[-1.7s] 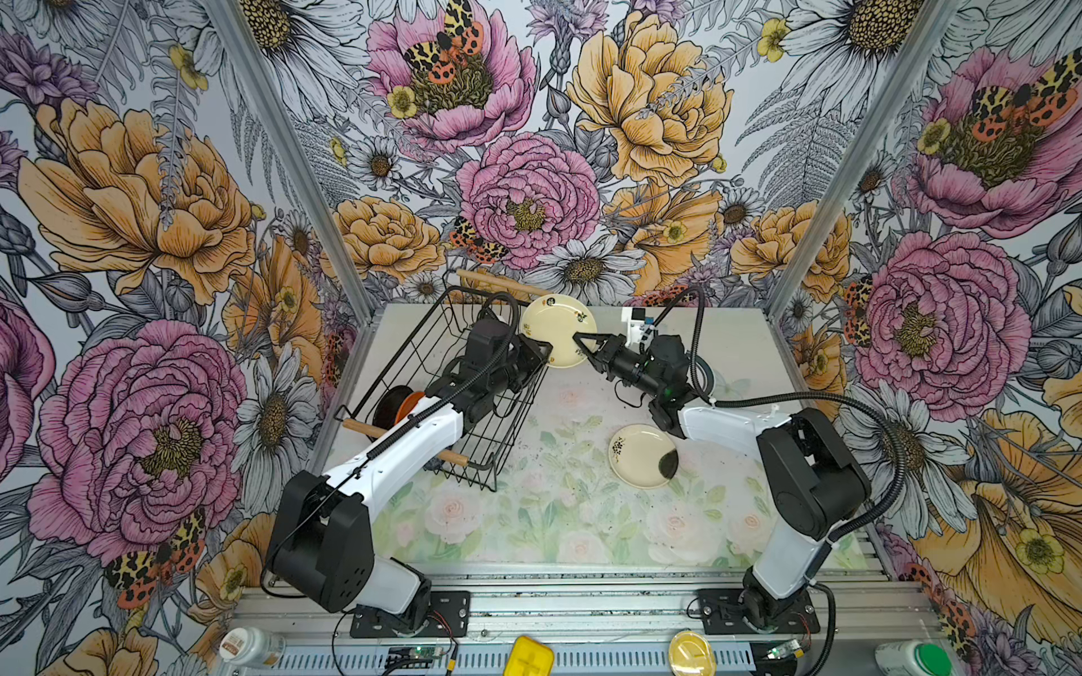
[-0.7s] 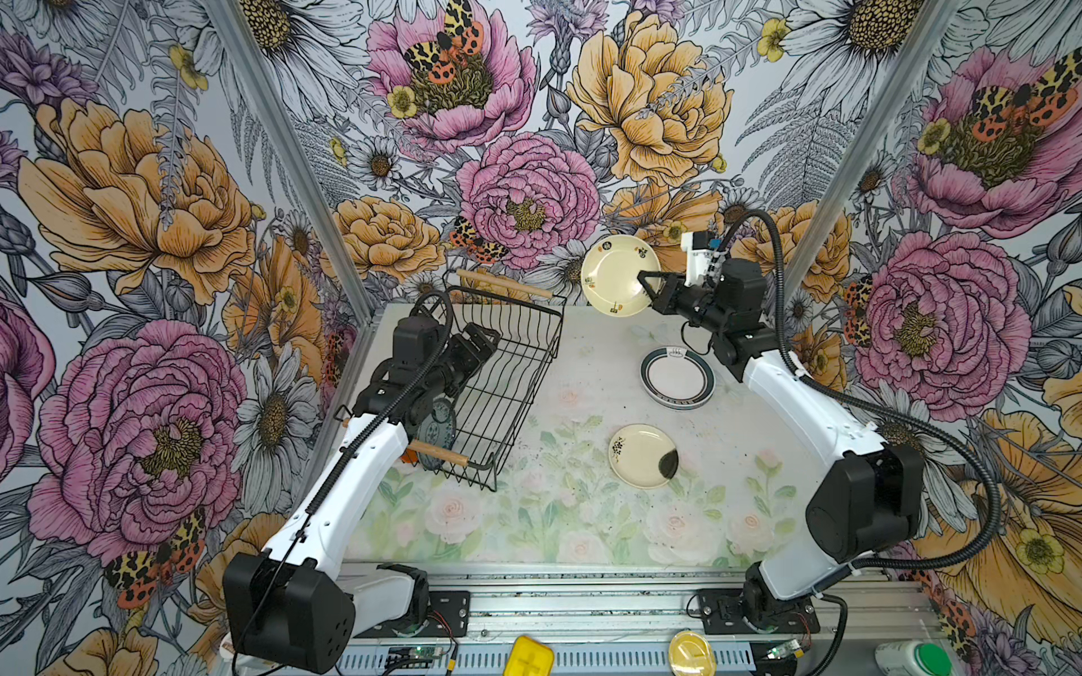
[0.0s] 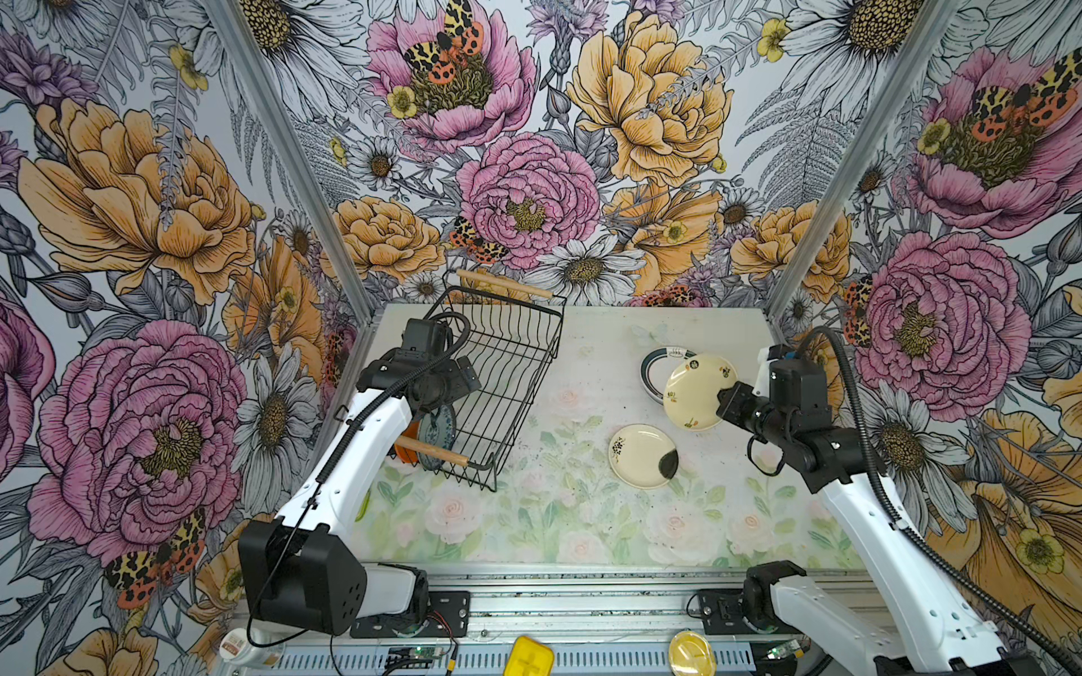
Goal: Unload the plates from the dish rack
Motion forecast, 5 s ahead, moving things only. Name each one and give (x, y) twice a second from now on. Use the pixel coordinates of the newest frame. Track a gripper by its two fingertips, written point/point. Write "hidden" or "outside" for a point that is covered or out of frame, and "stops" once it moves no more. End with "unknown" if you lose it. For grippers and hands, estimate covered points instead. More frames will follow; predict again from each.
cream plate with small motifs: (702, 392) (685, 437) (671, 458) (661, 459) (653, 458) (647, 458) stops
robot's left gripper: (430, 401)/(471, 380) (410, 403)/(456, 387) (408, 404)/(454, 389) (408, 407)/(454, 392) (408, 407)/(454, 393) (409, 407)/(455, 392) (410, 406)/(456, 392) (410, 407)/(456, 392) (408, 407)/(454, 392) (409, 418)/(456, 407) (411, 426)/(450, 421)
robot's right gripper: (720, 393)/(724, 395) (703, 448)/(705, 450) (688, 465)/(691, 467) (681, 461)/(683, 463) (676, 462)/(679, 464) (665, 461)/(677, 471) (659, 460)/(676, 471) (659, 457)/(681, 467) (657, 457)/(683, 468) (649, 452)/(690, 468) (649, 451)/(689, 467)

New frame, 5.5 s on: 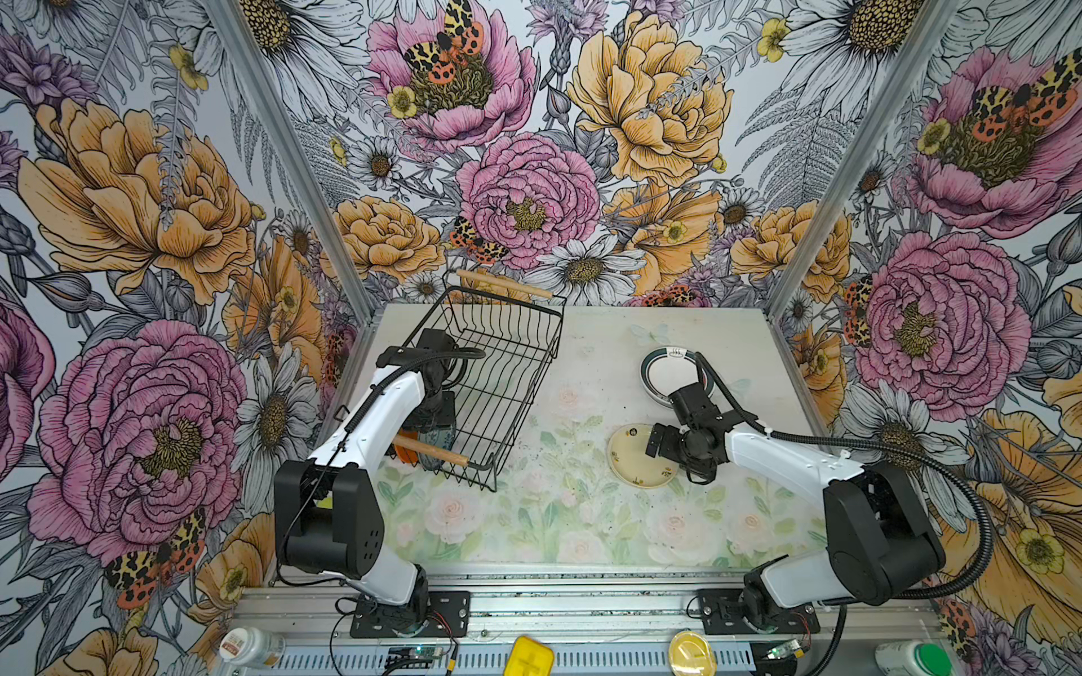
blue patterned plate: (435, 424) (437, 420) (440, 416) (443, 412) (442, 348) (499, 336) (560, 345) (593, 351) (598, 347) (603, 344) (604, 340)
robot's left gripper: (419, 428)/(439, 427) (423, 425)/(428, 425) (424, 423)/(427, 423) (425, 406)/(429, 406) (402, 338)/(406, 337) (485, 358)/(487, 357) (553, 358)/(554, 356) (576, 366)/(577, 364) (581, 365)/(583, 363) (586, 362)/(588, 360) (581, 368)/(594, 352)
robot's right gripper: (649, 450)/(690, 467) (650, 448)/(690, 465) (650, 446)/(691, 464) (652, 445)/(692, 463) (659, 396)/(701, 409) (653, 352)/(689, 361) (628, 360)/(644, 370) (611, 360)/(622, 370) (608, 350)/(612, 356) (612, 350)/(614, 352) (615, 344)/(617, 345)

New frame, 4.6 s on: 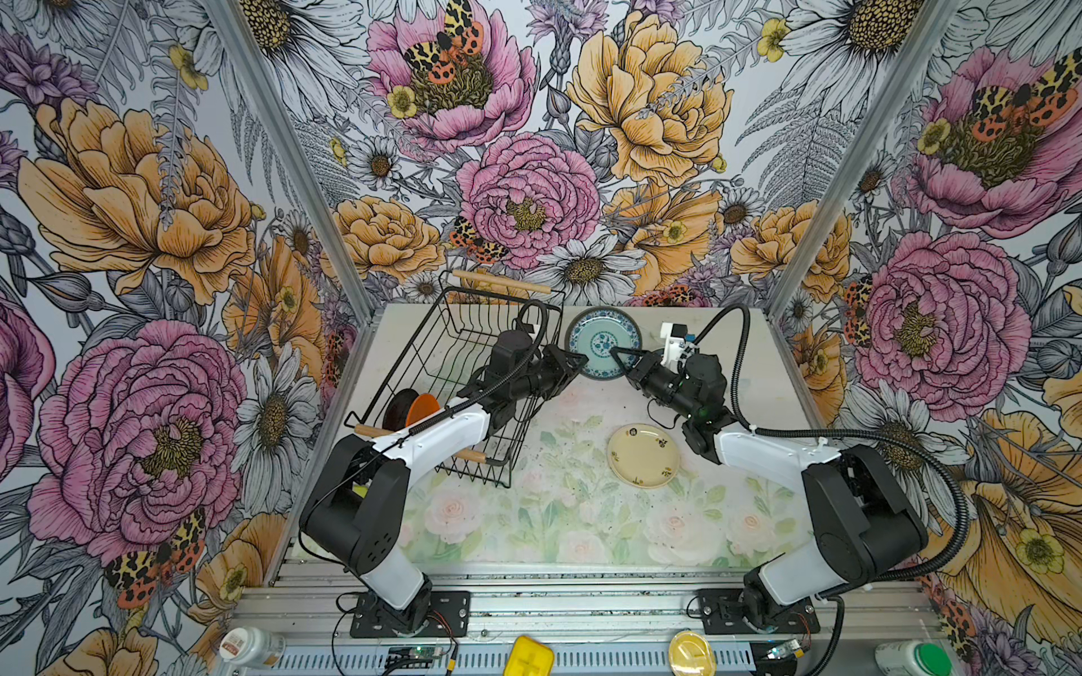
blue patterned plate: (604, 343) (614, 331) (669, 305) (725, 356) (699, 392) (677, 413) (663, 427) (656, 441) (652, 451) stops
robot's left gripper: (586, 363)/(588, 359) (573, 370)/(592, 352) (465, 381)/(501, 358) (410, 400)/(454, 379) (395, 402)/(442, 384) (383, 405)/(431, 383) (391, 406)/(437, 385) (389, 406)/(435, 384) (402, 408)/(447, 388) stops
robot's right gripper: (612, 350)/(613, 352) (622, 332)/(623, 333) (685, 301)/(690, 300) (743, 365)/(748, 365) (709, 408)/(712, 410) (686, 419)/(689, 421) (675, 434)/(678, 436) (667, 448)/(670, 450) (663, 458)/(666, 460) (656, 457)/(667, 467) (653, 458)/(669, 470)

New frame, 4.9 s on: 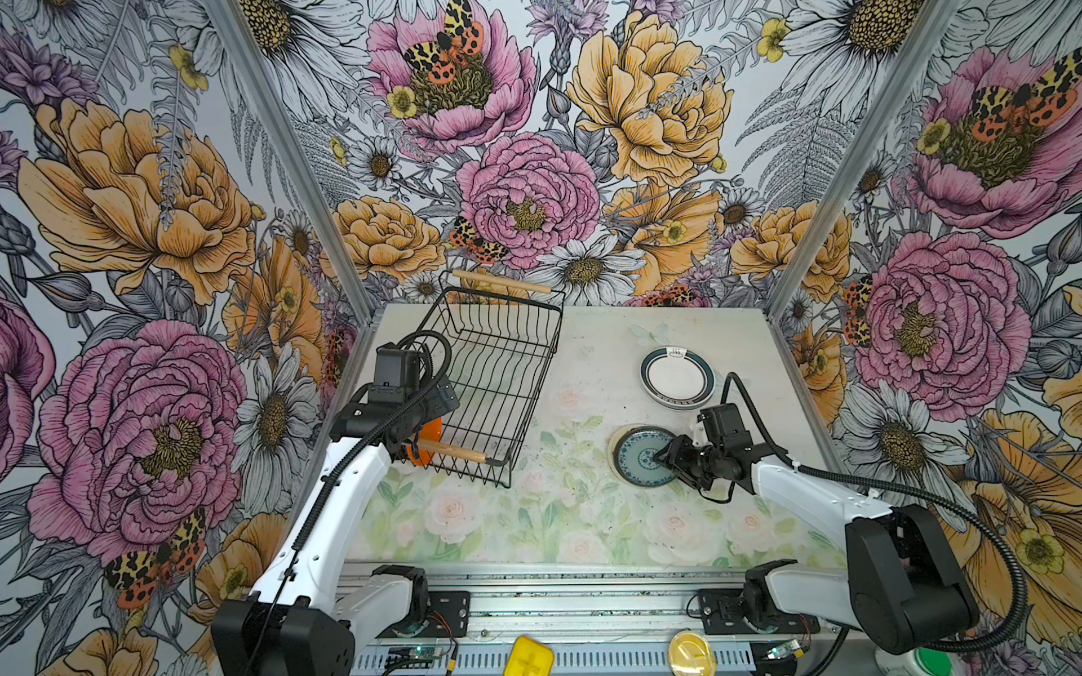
robot's left gripper: (404, 411)/(448, 391) (405, 411)/(450, 392) (406, 412)/(450, 392) (406, 412)/(450, 393) (406, 414)/(450, 395) (398, 415)/(444, 400) (398, 420)/(442, 410) (400, 423)/(434, 418) (407, 422)/(427, 419) stops
robot's right gripper: (654, 458)/(669, 470) (652, 456)/(673, 470) (657, 460)/(681, 471) (655, 462)/(680, 472) (652, 460)/(679, 469) (651, 460)/(684, 470) (647, 452)/(688, 464) stops

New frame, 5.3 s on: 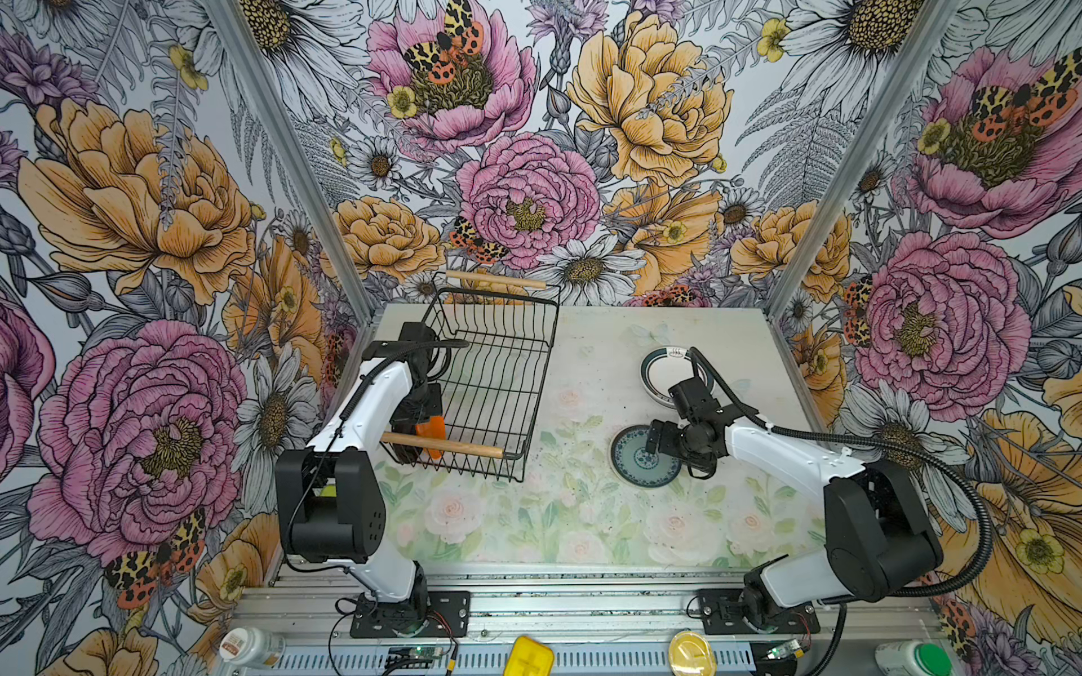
orange plate: (431, 426) (432, 412) (442, 377) (468, 340) (528, 336) (570, 364) (594, 364) (611, 358) (615, 349) (624, 342) (630, 338)
robot's left gripper: (415, 421)/(419, 420) (419, 412)/(423, 412) (409, 363)/(413, 362) (444, 335)/(449, 334) (519, 345)/(524, 344) (558, 369)/(562, 368) (571, 371)/(574, 369) (596, 367)/(598, 365) (600, 359)/(602, 357) (611, 352)/(613, 350) (616, 350)/(618, 348)
robot's right gripper: (648, 447)/(689, 460) (647, 443)/(688, 456) (653, 416)/(693, 430) (689, 395)/(731, 412) (693, 426)/(730, 444) (675, 427)/(706, 441) (644, 397)/(664, 407) (632, 364)/(645, 371) (633, 357)/(641, 362) stops

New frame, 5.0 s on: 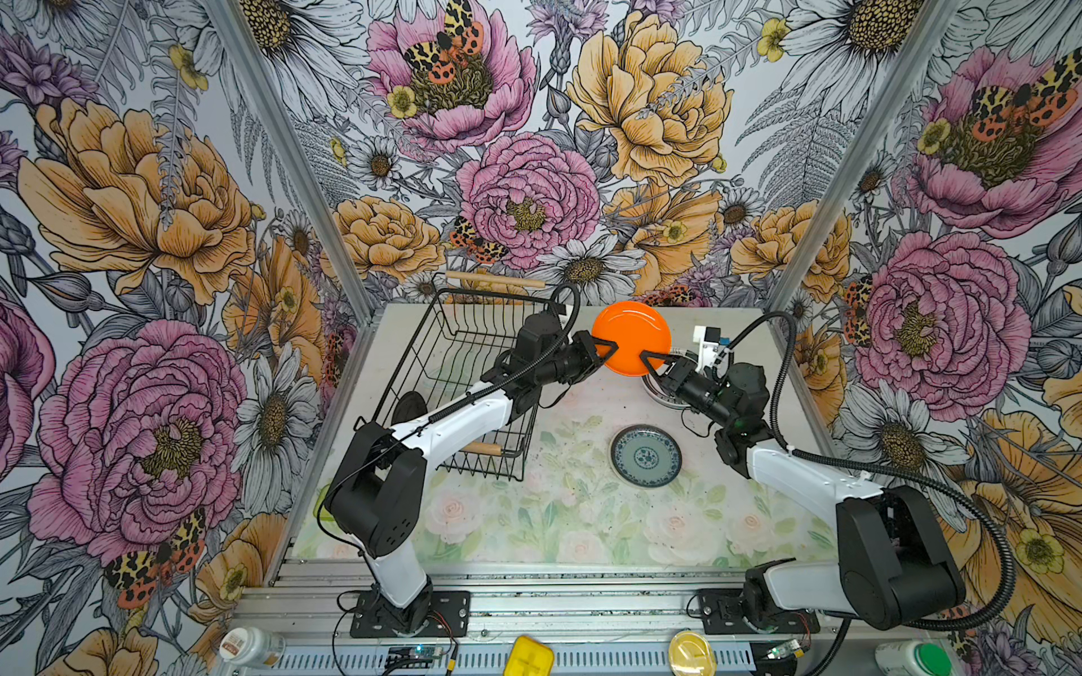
orange plate: (631, 338) (627, 324) (641, 283) (685, 280) (723, 351) (718, 389) (702, 420) (688, 440) (676, 446) (664, 451) (656, 453)
robot's left gripper: (616, 350)/(619, 347) (614, 365)/(629, 352) (538, 349)/(567, 330) (445, 367)/(485, 348) (405, 370)/(450, 348) (419, 375)/(465, 356) (412, 384)/(461, 367) (402, 381)/(450, 360) (422, 377)/(466, 359) (429, 377)/(473, 361) (433, 377)/(476, 361)
robot's right gripper: (641, 354)/(642, 356) (641, 338)/(642, 339) (659, 287)/(660, 288) (707, 284)/(709, 284) (739, 366)/(742, 367) (744, 415)/(746, 416) (727, 443)/(729, 444) (705, 451)/(707, 452) (690, 458)/(692, 460) (681, 460)/(682, 462) (671, 461)/(674, 463)

